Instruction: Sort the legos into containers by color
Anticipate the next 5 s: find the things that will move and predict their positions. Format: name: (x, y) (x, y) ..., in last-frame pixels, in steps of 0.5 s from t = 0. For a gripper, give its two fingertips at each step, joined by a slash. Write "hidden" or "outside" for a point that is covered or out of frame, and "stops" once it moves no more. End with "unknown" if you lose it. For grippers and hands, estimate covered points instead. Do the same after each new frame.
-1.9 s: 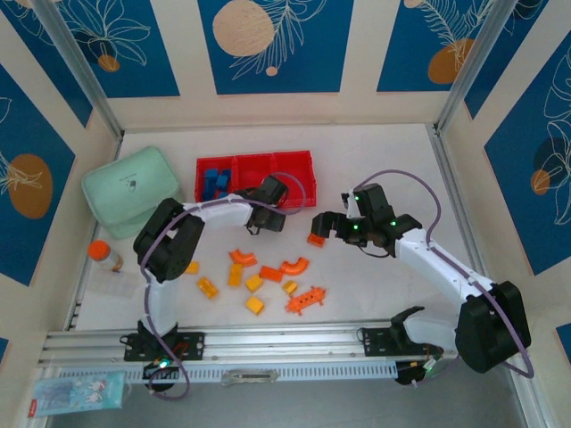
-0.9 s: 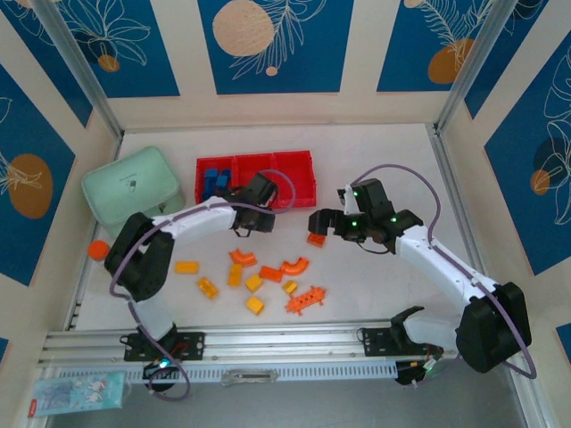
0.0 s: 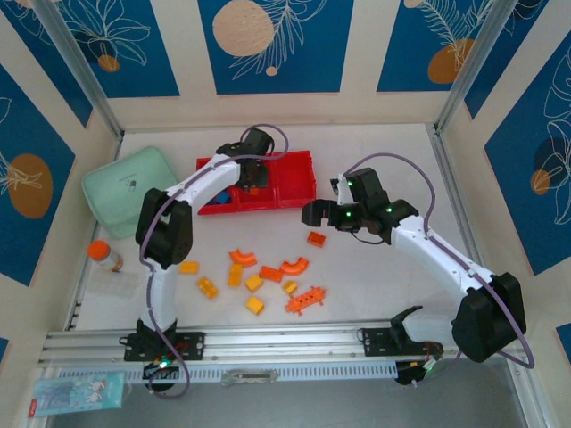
robot's left gripper: (246, 182)/(261, 182) (235, 204)/(254, 204) (229, 238)/(255, 242) (237, 245)/(260, 250) (238, 247)/(258, 251) (238, 250)/(254, 254) (237, 244)/(253, 248) (234, 240)/(253, 245) (223, 258)/(238, 257) (227, 258)/(236, 256) (231, 256)/(233, 255)
robot's right gripper: (305, 216)/(331, 220) (299, 222)/(325, 224) (295, 237)/(321, 238) (294, 240)/(320, 239) (294, 240)/(321, 240) (294, 241)/(321, 241) (294, 240)/(321, 240) (295, 234)/(322, 234) stops

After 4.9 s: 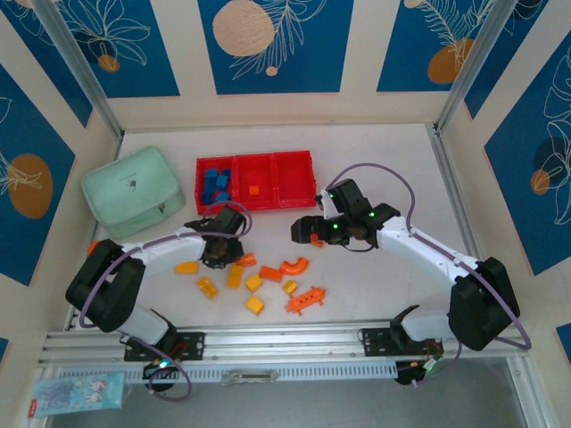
orange curved piece: (242, 259) (243, 257) (250, 204) (253, 186) hidden (255, 176) stops
short orange brick: (316, 239) (316, 239) (316, 239) (316, 239) (316, 239) (316, 239) (315, 239) (312, 237) (310, 236) hidden (249, 185)
robot's left gripper: (230, 257)/(233, 256) (232, 253)/(232, 252) (237, 201)/(237, 201) (245, 168)/(248, 167) (252, 177)/(263, 177) (292, 219)/(313, 223) (303, 229)/(328, 235) (309, 234)/(323, 239) (301, 229)/(314, 233) (242, 177)/(255, 178) (241, 168)/(260, 169)
robot's right gripper: (296, 236)/(322, 236) (297, 235)/(323, 235) (297, 222)/(324, 224) (307, 210)/(333, 215) (316, 208)/(341, 214) (341, 216)/(366, 228) (350, 218)/(373, 233) (350, 220)/(373, 235) (337, 222)/(360, 235) (306, 221)/(331, 228) (302, 217)/(328, 223)

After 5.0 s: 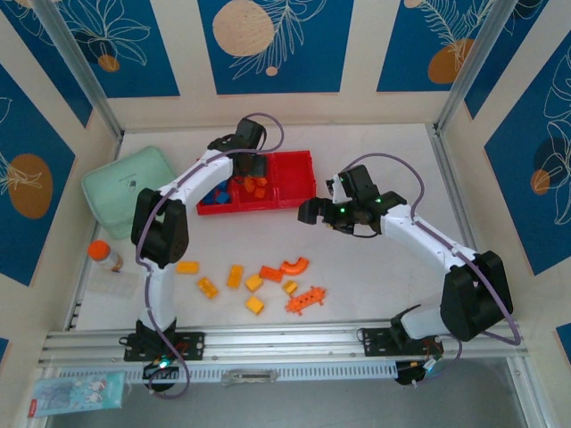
orange curved piece: (294, 267) (294, 267) (294, 267) (294, 266) (293, 266) (292, 265) (285, 253) (271, 223) (256, 194) hidden hidden
robot's left gripper: (241, 168)/(260, 169) (260, 193)/(282, 197) (287, 243)/(309, 255) (302, 252)/(319, 264) (298, 255)/(314, 265) (297, 260)/(306, 266) (294, 255)/(302, 260) (262, 188)/(270, 189) (252, 156)/(260, 155) (246, 159)/(263, 159) (259, 209)/(281, 214)
robot's right gripper: (302, 217)/(328, 223) (318, 218)/(344, 227) (332, 237)/(357, 248) (342, 243)/(367, 258) (343, 243)/(367, 258) (343, 242)/(367, 257) (339, 242)/(363, 256) (317, 227)/(343, 236) (312, 214)/(338, 223) (313, 213)/(339, 222) (312, 228)/(339, 235)

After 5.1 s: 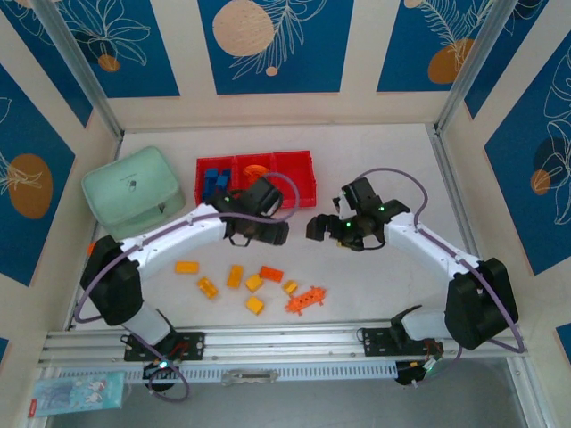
long orange brick: (271, 274) (271, 274) (275, 283) (275, 283) (272, 263) (269, 237) (262, 216) (253, 197) (247, 185) stops
robot's left gripper: (257, 227)/(280, 233) (253, 257)/(278, 264) (259, 269)/(284, 276) (264, 273)/(284, 279) (270, 275)/(281, 278) (272, 253)/(282, 256) (247, 174)/(257, 174) (242, 167)/(258, 167) (256, 185)/(274, 187) (277, 244)/(294, 252) (304, 276)/(320, 290)
robot's right gripper: (311, 236)/(338, 243) (313, 253)/(341, 260) (315, 253)/(342, 260) (316, 253)/(343, 260) (316, 251)/(343, 259) (315, 247)/(342, 254) (307, 226)/(333, 233) (304, 221)/(331, 227) (312, 223)/(339, 230) (334, 247)/(362, 257) (347, 255)/(374, 271)

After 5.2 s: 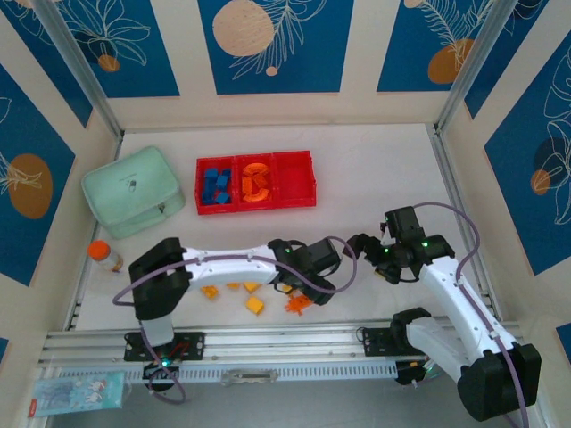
orange chassis piece with pegs: (305, 300) (305, 300) (305, 300) (303, 299) (282, 246) (262, 195) (253, 179) stops
robot's left gripper: (309, 279)/(325, 294) (308, 286)/(322, 302) (303, 290)/(315, 306) (303, 292)/(309, 302) (298, 256)/(306, 262) (248, 180)/(257, 180) (245, 164)/(259, 162) (239, 164)/(258, 162) (218, 222)/(246, 224) (210, 254)/(238, 255) (216, 254)/(243, 254)
robot's right gripper: (349, 254)/(376, 270) (350, 254)/(376, 271) (349, 254)/(375, 271) (349, 253)/(375, 271) (343, 244)/(369, 258) (321, 230)/(348, 240) (313, 226)/(340, 235) (300, 232)/(329, 235) (281, 266)/(312, 258) (272, 289)/(299, 277) (281, 292)/(297, 285)

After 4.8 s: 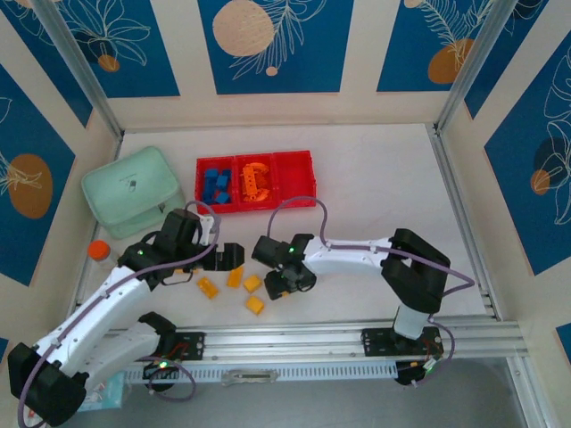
small yellow brick: (284, 289) hidden hidden hidden hidden hidden hidden hidden (285, 172) stops
robot's left gripper: (215, 255)/(242, 256) (216, 254)/(243, 254) (220, 240)/(248, 240) (224, 220)/(253, 219) (223, 209)/(253, 206) (220, 205)/(251, 202) (207, 211)/(238, 208) (195, 245)/(225, 238) (186, 255)/(217, 245) (184, 257)/(215, 246) (194, 247)/(224, 238)
robot's right gripper: (278, 291)/(298, 282) (283, 290)/(292, 286) (287, 272)/(296, 268) (301, 220)/(310, 219) (302, 175)/(311, 174) (291, 174)/(309, 170) (274, 198)/(296, 192) (264, 267)/(286, 254) (249, 290)/(271, 275) (249, 284)/(262, 276) (260, 248)/(272, 243)

